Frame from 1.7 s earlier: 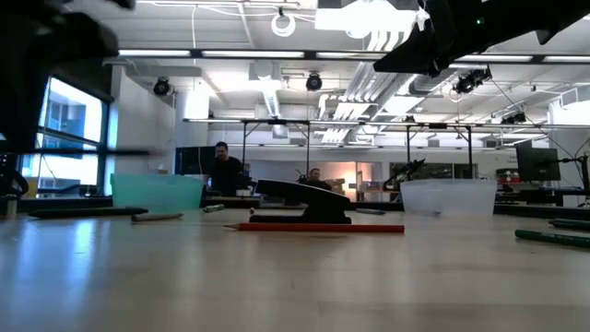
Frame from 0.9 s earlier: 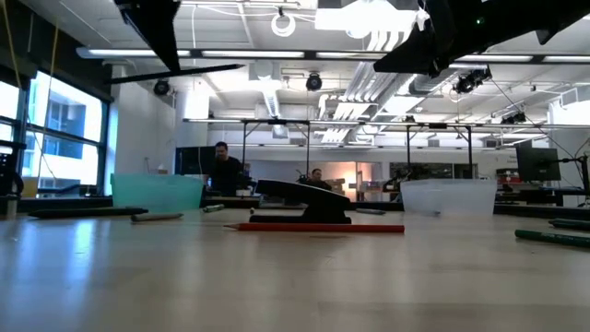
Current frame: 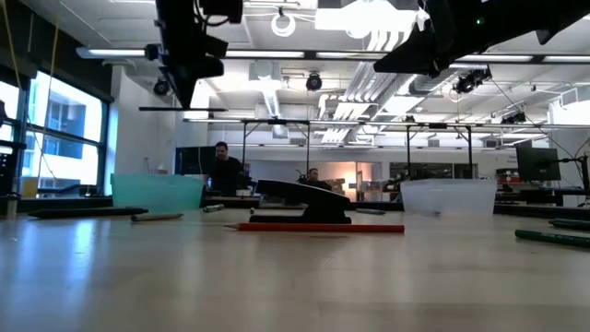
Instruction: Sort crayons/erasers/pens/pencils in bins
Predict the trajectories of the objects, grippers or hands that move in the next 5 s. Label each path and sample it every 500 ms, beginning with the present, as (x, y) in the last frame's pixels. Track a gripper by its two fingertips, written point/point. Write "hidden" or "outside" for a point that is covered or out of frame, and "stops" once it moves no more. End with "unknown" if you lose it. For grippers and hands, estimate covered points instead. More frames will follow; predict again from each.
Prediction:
dark pencil: (183, 109) (176, 150) hidden hidden hidden hidden hidden hidden hidden hidden hidden
robot's left gripper: (185, 107)/(185, 107) (178, 154)/(178, 154) (168, 172)/(168, 172) (169, 174)/(169, 174) (163, 187)/(163, 187) (164, 171)/(168, 172) (180, 116)/(181, 116) (210, 72)/(210, 72) (203, 48)/(203, 48) (195, 52)/(195, 52) (195, 53)/(195, 53)
robot's right gripper: (375, 67)/(375, 67) (375, 67)/(375, 67) (373, 59)/(373, 59) (373, 59)/(373, 59) (373, 59)/(373, 59) (373, 59)/(373, 59) (373, 59)/(373, 59) (373, 59)/(373, 59) (373, 58)/(373, 58) (370, 43)/(370, 43) (371, 59)/(371, 59)

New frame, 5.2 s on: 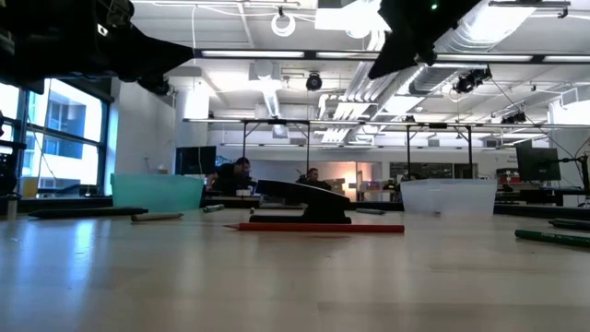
gray pen: (370, 211) (370, 211) (370, 211) (370, 211) (370, 211) (371, 211) (371, 211) (372, 211) (372, 211) (372, 184) (434, 129)
robot's right gripper: (371, 77)/(371, 77) (357, 122)/(359, 123) (364, 160)/(369, 160) (368, 192)/(374, 192) (365, 204)/(372, 204) (368, 210)/(374, 209) (367, 212)/(371, 211) (369, 211)/(370, 211) (369, 211)/(370, 211) (371, 183)/(372, 183) (396, 120)/(397, 121)

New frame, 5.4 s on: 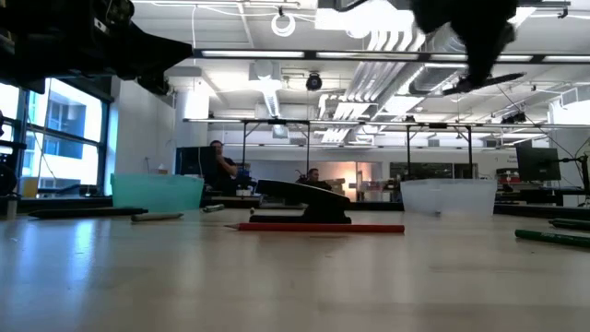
robot's left gripper: (194, 49)/(194, 49) (194, 49)/(194, 49) (193, 49)/(193, 48) (193, 53)/(193, 52) (193, 55)/(193, 55) (193, 64)/(193, 63) (193, 73)/(193, 73) stops
robot's right gripper: (477, 88)/(478, 88) outside outside outside outside outside outside (465, 108)/(465, 109) (456, 183)/(449, 187) (521, 217)/(526, 217) (543, 236)/(547, 235)

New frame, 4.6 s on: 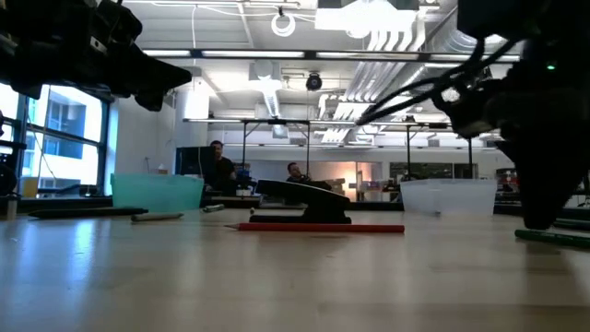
green pencil: (570, 240) (566, 241) (567, 241) (571, 240) (548, 211) (470, 147) (358, 89) (325, 52) (324, 22) stops
robot's left gripper: (193, 77)/(193, 77) (193, 77)/(193, 77) (193, 77)/(193, 77) (193, 77)/(193, 77) (193, 77)/(193, 77) (185, 69)/(184, 69) (189, 54)/(187, 51) (217, 46)/(208, 35) (272, 26)/(266, 8) (329, 10)/outside outside
robot's right gripper: (533, 228)/(539, 228) (536, 226)/(540, 227) (528, 242)/(531, 242) (536, 251)/(536, 250) (500, 218)/(500, 218) (376, 92)/(376, 93) (314, 14)/(314, 14) outside outside outside outside

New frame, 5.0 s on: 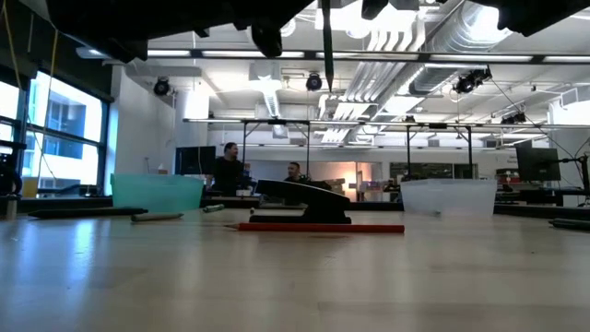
green pencil: (326, 22) (322, 40) (242, 74) (192, 113) (176, 160) hidden hidden hidden hidden hidden hidden
robot's left gripper: outside (337, 3)/(337, 3) (257, 66)/(257, 66) (206, 107)/(206, 107) (181, 161)/(181, 161) (177, 182)/(179, 183) (178, 169)/(181, 171) (216, 125)/(216, 125) (221, 173)/(224, 173) (219, 194)/(227, 197) (213, 196)/(222, 199)
robot's right gripper: outside outside outside (327, 30)/(328, 30) (327, 34)/(327, 34) (327, 34)/(327, 34) (327, 35)/(327, 35) (327, 36)/(327, 36) (327, 40)/(327, 40) stops

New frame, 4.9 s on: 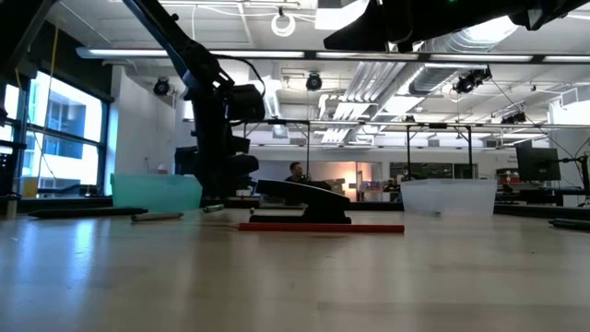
green and white pen: (214, 208) (215, 208) (216, 208) (214, 207) (232, 208) (234, 208) (234, 208) (234, 208) (234, 208) (229, 208) (223, 208)
robot's left gripper: (213, 196)/(222, 198) (216, 203)/(225, 205) (223, 204)/(230, 207) (213, 200)/(218, 203) (217, 200)/(226, 203) (225, 198)/(232, 202) (245, 196)/(242, 202) (245, 196)/(242, 200) (245, 197)/(241, 201) (240, 210)/(236, 213) (233, 206)/(231, 207)
robot's right gripper: (327, 43)/(327, 43) (327, 43)/(327, 43) (327, 43)/(327, 43) (327, 43)/(327, 43) (327, 43)/(327, 43) (327, 44)/(327, 44) (327, 44)/(327, 44) (327, 47)/(327, 47) (320, 58)/(320, 58) stops

